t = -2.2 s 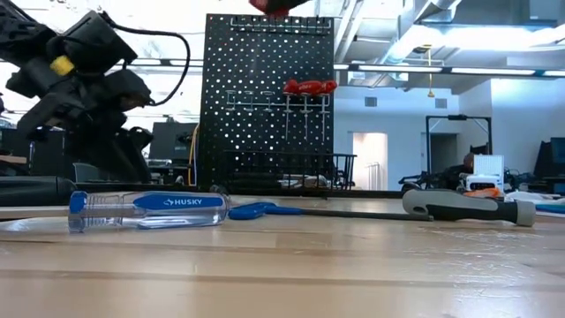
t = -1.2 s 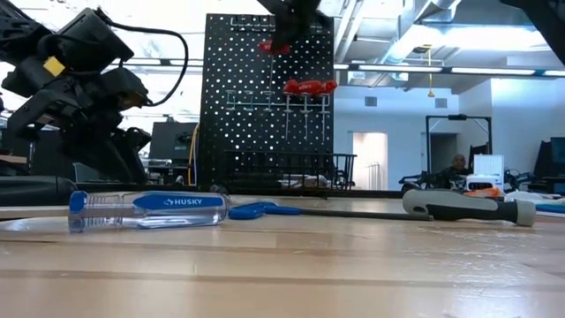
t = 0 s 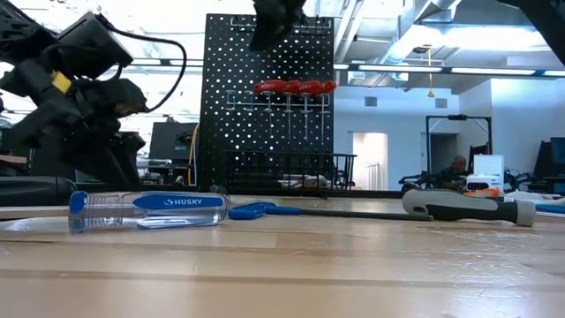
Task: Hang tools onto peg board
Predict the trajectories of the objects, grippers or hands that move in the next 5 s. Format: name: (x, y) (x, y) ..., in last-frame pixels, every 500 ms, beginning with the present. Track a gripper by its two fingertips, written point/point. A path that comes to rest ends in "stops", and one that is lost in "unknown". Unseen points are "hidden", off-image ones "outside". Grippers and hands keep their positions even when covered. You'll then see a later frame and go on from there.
robot's left gripper: (134, 186)/(123, 186) (135, 156)/(130, 154) (87, 140)/(82, 137) outside (107, 143)/(101, 141) (135, 156)/(128, 155) (141, 202)/(134, 202) (152, 169)/(141, 167) (131, 205)/(112, 206) (130, 205)/(127, 205) (162, 179)/(162, 179)
robot's right gripper: (253, 51)/(261, 51) (238, 144)/(243, 141) (202, 160)/(214, 160) (208, 167)/(218, 164) (210, 169)/(220, 167) (219, 180)/(229, 177) (210, 175)/(218, 180) (213, 178)/(222, 183) (214, 180)/(222, 184) (214, 180)/(222, 184) (211, 176)/(219, 176)

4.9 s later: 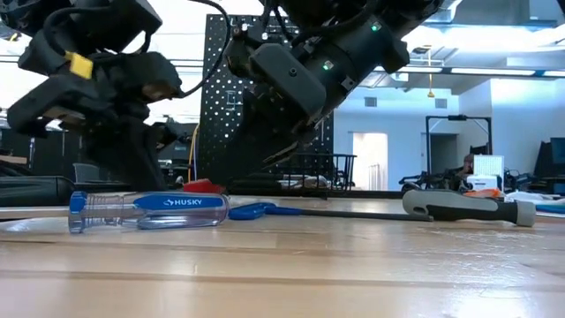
red T-handle hex key: (183, 188) (167, 84) hidden hidden hidden hidden hidden hidden (240, 38) (238, 35) (220, 19)
robot's left gripper: (155, 189)/(155, 189) (160, 107)/(160, 107) outside outside outside outside outside outside (231, 5)/outside (234, 16)/(231, 12) (232, 10)/(231, 9)
robot's right gripper: (212, 177)/(219, 180) (233, 159)/(241, 150) (182, 62)/(196, 58) outside outside outside outside outside/(258, 1) (243, 22)/(245, 23) stops

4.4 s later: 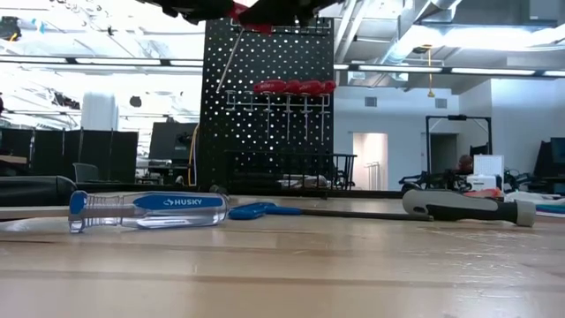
red T-handle hex key: (241, 38) (224, 22) (207, 6) (198, 2) (200, 2) (200, 2) (206, 2) (218, 9) (247, 43) (248, 56) (249, 77)
robot's left gripper: (234, 14)/(229, 10) (234, 14)/(233, 13) outside outside outside outside outside outside outside stops
robot's right gripper: (243, 20)/(245, 21) (243, 19)/(244, 21) (242, 23)/(250, 31) outside outside outside outside outside (255, 21)/(259, 22) (248, 37)/(251, 38) (247, 58)/(251, 59)

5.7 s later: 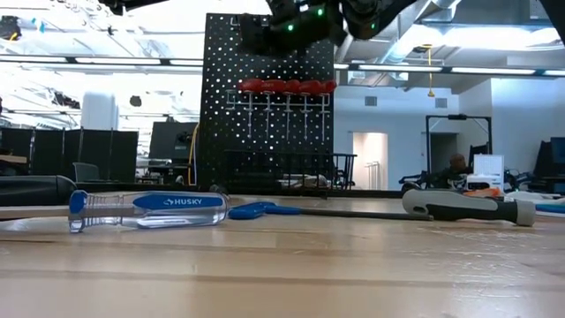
robot's left gripper: outside (180, 8)/(179, 10) (117, 69)/(109, 69) outside outside (38, 181)/(38, 181) (73, 167)/(67, 168) (97, 149)/(85, 153) (29, 168)/(9, 171) (89, 169)/(76, 172) (116, 154)/(108, 158)
robot's right gripper: (237, 48)/(250, 50) (215, 61)/(225, 66) (236, 86)/(247, 92) (237, 95)/(249, 99) (240, 102)/(252, 105) (240, 100)/(251, 103) (240, 100)/(251, 104) (240, 103)/(252, 106) stops

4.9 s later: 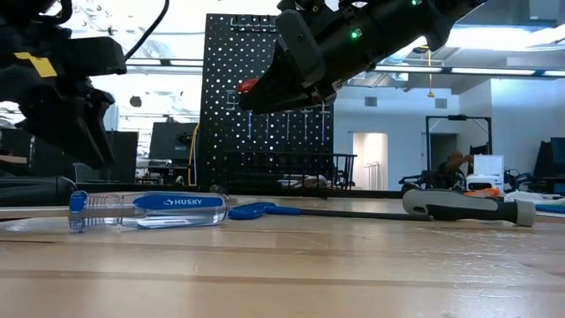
robot's left gripper: (111, 158)/(101, 161) (150, 137)/(147, 143) (152, 130)/(153, 137) (150, 126)/(150, 133) (149, 127)/(150, 133) (138, 119)/(139, 123) (143, 100)/(142, 99) (149, 89)/(143, 85) (159, 98)/(153, 87) (171, 97)/(169, 86) (188, 110)/(191, 98)
robot's right gripper: (242, 106)/(254, 110) (235, 98)/(246, 105) (185, 128)/(199, 133) (146, 201)/(163, 197) (165, 214)/(169, 213) (187, 171)/(188, 171) (212, 116)/(212, 116) (216, 113)/(216, 113) stops

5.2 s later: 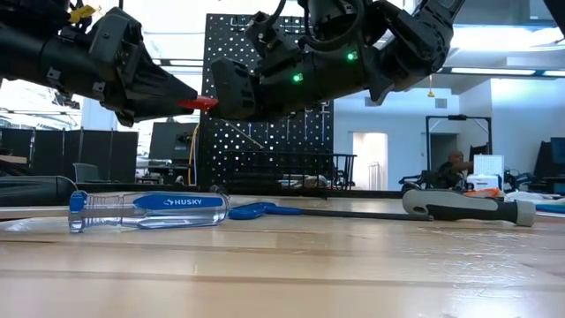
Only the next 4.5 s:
red T-handle hex key: (213, 115) (213, 113) (214, 110) (204, 74) (222, 33) (231, 58) (232, 66) (230, 70) (232, 84) (230, 97)
robot's left gripper: (191, 108)/(193, 98) (192, 101)/(193, 99) (192, 99)/(192, 98) (184, 58)/(184, 58) (210, 16)/(211, 17) (222, 46)/(223, 46) (217, 65)/(218, 65) (217, 54)/(219, 54) (219, 69)/(220, 69) (201, 69)/(206, 69)
robot's right gripper: (215, 112)/(215, 112) (215, 112)/(215, 112) (211, 103)/(220, 103) (262, 133)/(276, 128) (259, 145)/(272, 139) stops

